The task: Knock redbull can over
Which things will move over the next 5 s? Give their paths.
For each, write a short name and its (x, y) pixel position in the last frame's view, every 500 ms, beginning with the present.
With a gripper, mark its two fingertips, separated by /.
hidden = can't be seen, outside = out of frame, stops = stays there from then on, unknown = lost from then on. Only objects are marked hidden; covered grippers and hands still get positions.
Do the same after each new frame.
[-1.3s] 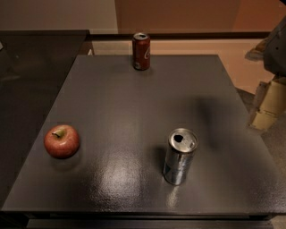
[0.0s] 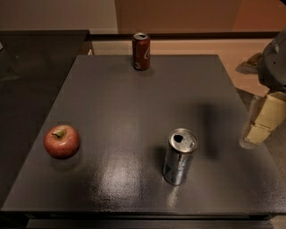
silver and blue Red Bull can: (180, 156) (180, 156) (180, 156) (180, 156) (180, 156) (180, 156) (180, 156) (180, 154) (187, 139) (195, 122) (204, 111)
robot gripper: (237, 69)/(245, 145) (224, 84)/(231, 164) (210, 100)/(218, 184) (195, 107)/(201, 188) (185, 112)/(191, 192) (180, 116)/(190, 199) (172, 127)/(178, 191) (173, 133)/(170, 172) (178, 120)/(173, 149) (186, 103)/(181, 129) (193, 94)/(189, 119)

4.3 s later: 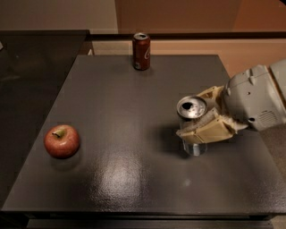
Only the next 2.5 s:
silver and blue Red Bull can: (193, 125) (201, 114) (208, 113) (211, 116) (209, 121) (207, 126)
robot gripper: (184, 106)/(178, 133) (191, 97)/(186, 123) (196, 98)/(192, 122) (198, 103)/(196, 127) (198, 110)/(197, 134) (198, 115)/(197, 140)

